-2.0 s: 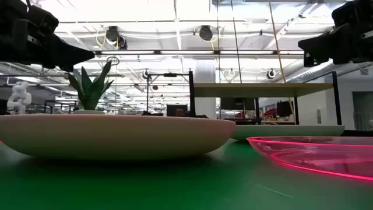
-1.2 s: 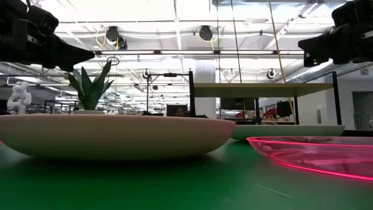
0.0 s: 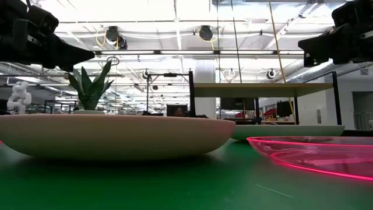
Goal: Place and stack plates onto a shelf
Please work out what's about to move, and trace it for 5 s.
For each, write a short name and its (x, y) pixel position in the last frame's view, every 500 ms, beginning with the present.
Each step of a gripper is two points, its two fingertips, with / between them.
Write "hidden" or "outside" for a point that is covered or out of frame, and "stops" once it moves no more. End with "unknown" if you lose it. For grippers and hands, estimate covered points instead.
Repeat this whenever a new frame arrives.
robot's left gripper: (94, 56)/(94, 56) (94, 56)/(94, 56) (94, 56)/(94, 56) (94, 56)/(94, 56) (94, 56)/(94, 56) (94, 56)/(94, 56) (94, 56)/(94, 56) (94, 56)/(94, 56) (94, 56)/(94, 56) (93, 46)/(93, 46) (97, 57)/(97, 57)
robot's right gripper: (297, 61)/(297, 61) (297, 60)/(297, 60) (297, 61)/(297, 61) (297, 45)/(297, 45) (290, 17)/(290, 17) outside outside (227, 27)/(227, 27) (251, 84)/(251, 84) (283, 112)/(284, 112) (303, 125)/(307, 125)

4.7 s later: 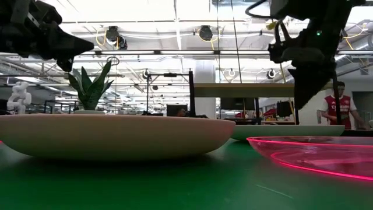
pale green plate: (286, 132) (286, 132) (286, 131) (278, 118) (264, 96) (250, 74) (236, 55) (223, 38) (228, 25) (235, 28) (247, 50)
robot's left gripper: (94, 47)/(94, 47) (100, 57)/(100, 57) (103, 55)/(103, 55) (105, 54)/(105, 54) (104, 56)/(104, 56) (101, 53)/(101, 53) (104, 48)/(104, 48) (111, 35)/(111, 35) (115, 40)/(115, 40) stops
robot's right gripper: (295, 116)/(296, 116) (308, 134)/(314, 133) (308, 143)/(313, 142) (303, 141)/(303, 141) (288, 122)/(289, 122) (264, 94)/(264, 94) (248, 67)/(248, 67) (239, 45)/(239, 45) (251, 32)/(251, 32) (259, 34)/(259, 34) (267, 50)/(267, 50)

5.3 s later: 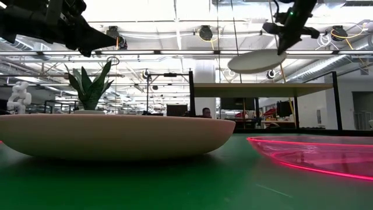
pale green plate: (257, 61) (263, 67) (264, 72) (265, 75) (272, 77) (273, 79) (273, 80) (278, 80) (282, 80) stops
robot's right gripper: (279, 58)/(279, 58) (283, 63)/(283, 63) (285, 68)/(285, 68) (286, 72)/(286, 72) (285, 72)/(287, 72) (274, 79)/(275, 79) (280, 95)/(280, 95) (286, 92)/(286, 92) (288, 93)/(288, 93) (287, 83)/(287, 83) (283, 90)/(283, 90)

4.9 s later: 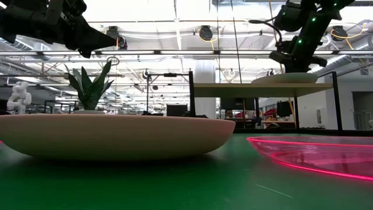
robot's left gripper: (117, 42)/(117, 42) (117, 42)/(117, 42) (117, 42)/(117, 42) (117, 44)/(117, 44) (117, 43)/(117, 43) (122, 30)/(122, 30) (134, 52)/(134, 51) (139, 86)/(134, 89) (134, 113)/(127, 118) (138, 131)/(129, 139) (139, 131)/(130, 140)
robot's right gripper: (284, 89)/(284, 89) (281, 90)/(281, 90) (281, 84)/(281, 84) (271, 72)/(271, 72) (252, 46)/(252, 46) (241, 29)/(241, 29) (244, 33)/(244, 33) (250, 45)/(250, 45) (251, 44)/(251, 44) (244, 32)/(244, 32) (244, 32)/(244, 32)

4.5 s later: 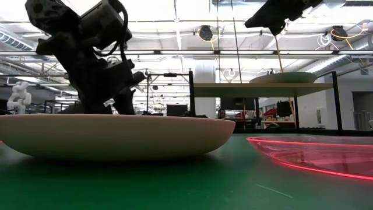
translucent orange plate: hidden hidden hidden hidden hidden (190, 99) (208, 62) (223, 22) (225, 28) (227, 34) (226, 52)
robot's left gripper: (138, 131)/(129, 139) (139, 131)/(130, 140) (138, 137)/(132, 142) (136, 139)/(135, 140) (138, 137)/(137, 138) (156, 111)/(156, 111) (180, 66)/(180, 66) (200, 27)/(200, 27) (210, 21)/(210, 21) (220, 35)/(220, 35) (220, 57)/(220, 57)
robot's right gripper: (244, 32)/(244, 32) (244, 32)/(244, 32) (244, 32)/(244, 32) (244, 32)/(244, 32) (244, 32)/(244, 32) (251, 32)/(251, 32) (277, 36)/(277, 36) (284, 34)/(284, 34) (278, 32)/(278, 32) (282, 34)/(282, 34) (286, 38)/(286, 38)

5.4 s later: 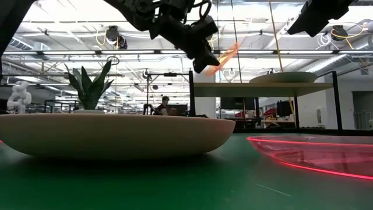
translucent orange plate: (222, 59) (221, 66) (221, 72) (221, 71) (215, 71) (216, 73) (218, 78) (220, 84) stops
robot's left gripper: (218, 63)/(218, 63) (215, 71)/(215, 71) (213, 76)/(213, 76) (218, 70)/(218, 70) (212, 69)/(212, 70) (212, 77)/(212, 78) (212, 77)/(212, 78) (214, 75)/(214, 77) (210, 59)/(211, 61) (180, 57)/(181, 57) (180, 67)/(182, 67)

